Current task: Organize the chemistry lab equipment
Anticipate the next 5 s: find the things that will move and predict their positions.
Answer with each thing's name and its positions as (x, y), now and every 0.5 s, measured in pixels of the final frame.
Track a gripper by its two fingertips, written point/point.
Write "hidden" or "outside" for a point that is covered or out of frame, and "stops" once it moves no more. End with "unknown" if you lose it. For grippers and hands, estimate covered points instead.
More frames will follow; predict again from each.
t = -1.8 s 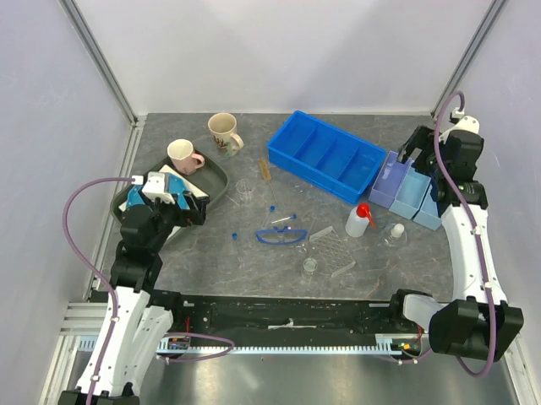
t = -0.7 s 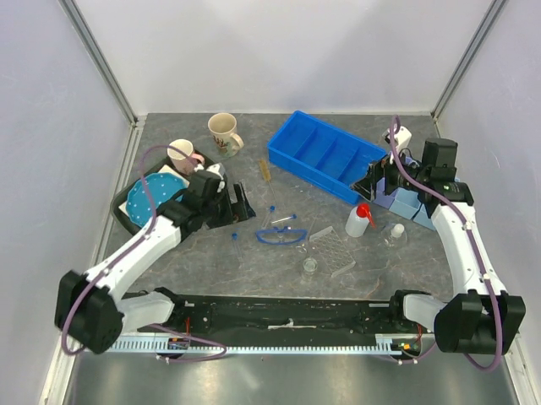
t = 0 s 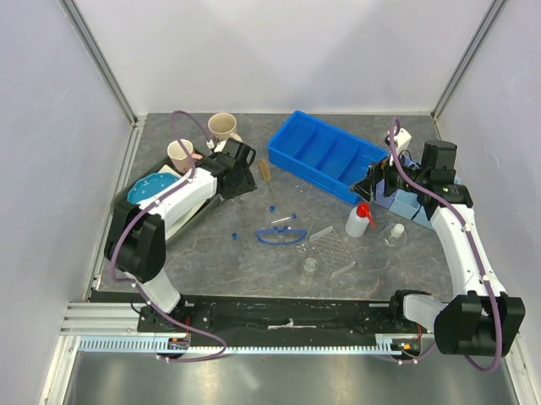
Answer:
clear glass beaker: (245, 191) (245, 191) (246, 191) (249, 192) (281, 194) (298, 195) (300, 197) (304, 181) (295, 137) stops
robot's left gripper: (233, 196)/(250, 189) (236, 191)/(246, 188) (239, 193)/(242, 192) (243, 194)/(243, 194) (283, 193)/(283, 193) (290, 194)/(290, 194) (290, 197)/(290, 197) (276, 194)/(301, 193) (233, 181)/(258, 188) (228, 184)/(254, 193) (228, 184)/(254, 193)
robot's right gripper: (351, 187)/(369, 172) (351, 187)/(369, 173) (351, 187)/(369, 173) (344, 189)/(361, 175) (305, 198)/(319, 181) (306, 190)/(315, 184) (303, 194)/(305, 192) (304, 182)/(304, 182) (302, 129)/(302, 129) (301, 134)/(301, 134) (298, 140)/(302, 138)

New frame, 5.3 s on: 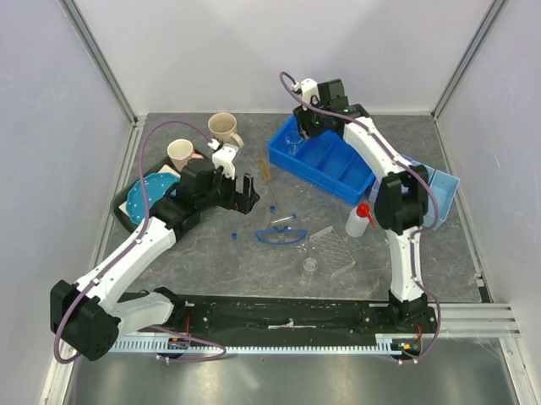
test tube brush: (268, 181) (268, 181) (268, 181) (268, 181) (268, 181) (266, 182) (271, 176) (284, 165) (307, 148) (310, 151) (316, 154)
blue-capped test tube: (269, 217) (269, 217) (269, 217) (269, 217) (266, 217) (257, 217) (253, 217) stops
robot's left gripper: (233, 187)/(258, 196) (251, 205)/(270, 204) (261, 195)/(280, 191) (265, 192)/(275, 191) (266, 191)/(271, 191) (267, 191)/(267, 191) (263, 192)/(263, 192) (286, 165)/(286, 165) (304, 160)/(304, 160) (308, 159)/(308, 159) (307, 157)/(311, 157)
robot's right gripper: (299, 134)/(309, 128) (325, 172)/(337, 159) (339, 203)/(352, 187) (341, 203)/(355, 184) stops

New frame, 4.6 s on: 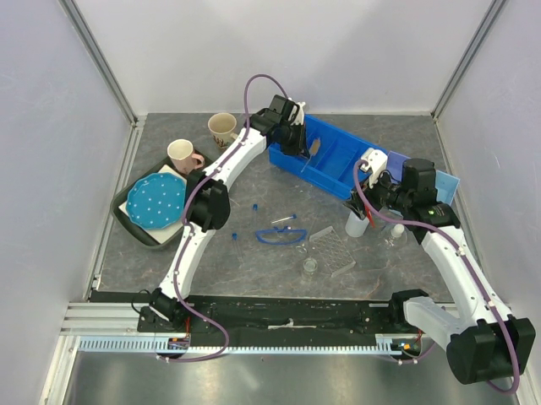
test tube brush: (311, 154) (318, 154) (321, 154) stops
wash bottle with red cap: (358, 221) (358, 221) (358, 221) (358, 221) (358, 221) (358, 221) (357, 206) (349, 161) (345, 154) stops
robot's left gripper: (308, 158)/(309, 158) (304, 155)/(310, 155) (259, 134)/(284, 138) (206, 195)/(234, 201) (203, 202)/(230, 209) (205, 205)/(231, 213) (204, 205)/(231, 213) (203, 204)/(229, 212) (203, 204)/(229, 212) (203, 205)/(229, 212) (207, 206)/(233, 216)
robot's right gripper: (344, 201)/(359, 183) (344, 201)/(360, 183) (344, 206)/(359, 187) (350, 204)/(366, 181) (356, 215)/(373, 196) (350, 225)/(366, 208) (353, 219)/(364, 207) (344, 159)/(357, 147) (340, 151)/(351, 141) (336, 146)/(355, 132) (346, 141)/(370, 122)

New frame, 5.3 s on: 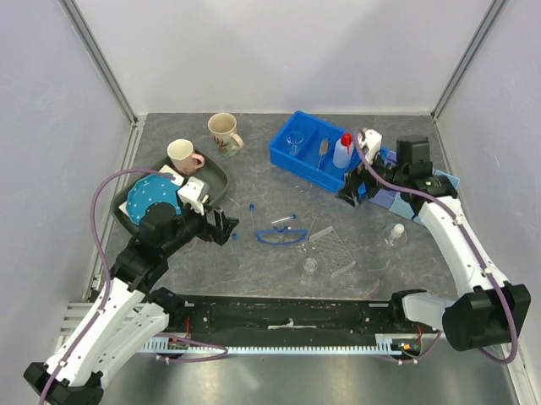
blue safety glasses: (281, 236) (281, 236) (281, 236) (281, 236) (281, 236) (281, 236) (281, 236) (281, 238) (281, 228) (295, 200) (343, 163)
robot's left gripper: (213, 207)/(237, 219) (217, 209)/(240, 221) (217, 209)/(240, 221) (209, 207)/(234, 217) (182, 206)/(210, 209) stops
robot's right gripper: (336, 193)/(353, 174) (336, 222)/(350, 201) (335, 222)/(348, 201) (306, 230)/(308, 213) (283, 239)/(281, 224) (281, 237)/(278, 223) (283, 235)/(280, 226) (281, 231)/(281, 229) (278, 229)/(277, 228) (289, 193)/(289, 192) (350, 159)/(351, 159)

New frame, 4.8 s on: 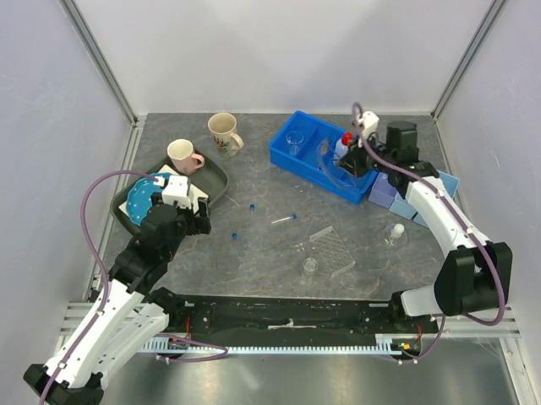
blue safety glasses: (334, 165) (364, 160) (366, 160) (366, 160) (364, 162) (359, 170) stops
robot's left gripper: (180, 205)/(209, 208) (181, 205)/(209, 208) (181, 205)/(209, 208) (181, 205)/(209, 208) (181, 205)/(209, 208) (181, 205)/(209, 208) (184, 205)/(212, 209) (211, 214)/(235, 220) (238, 240)/(257, 244) (245, 249)/(262, 252) (242, 260)/(258, 264)
robot's right gripper: (337, 163)/(338, 162) (369, 164)/(370, 164) (370, 168)/(371, 168) (370, 166)/(371, 166) (370, 165)/(371, 166) (369, 162)/(372, 166) (365, 149)/(373, 153) (352, 185)/(370, 171) (354, 202)/(371, 183) (369, 204)/(389, 187) (387, 224)/(411, 210)

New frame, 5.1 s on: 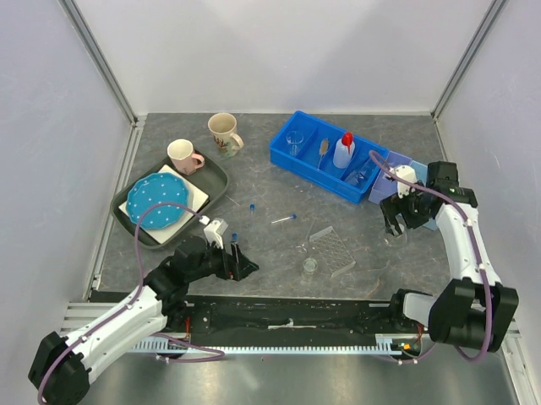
glass flask with white stopper: (395, 235) (395, 235) (395, 235) (397, 226) (403, 204) (397, 178) stops
robot's left gripper: (241, 262)/(257, 266) (241, 261)/(257, 265) (244, 250)/(260, 255) (242, 234)/(261, 239) (228, 210)/(250, 222) (224, 225)/(245, 238) (222, 220)/(244, 233) stops
robot's right gripper: (387, 230)/(410, 216) (383, 235)/(405, 223) (382, 241)/(403, 229) (384, 243)/(402, 232) (389, 213)/(408, 200) (388, 183)/(401, 166) (388, 187)/(397, 168) (384, 191)/(393, 174) (383, 189)/(394, 171) (386, 179)/(398, 159) (370, 181)/(381, 158)

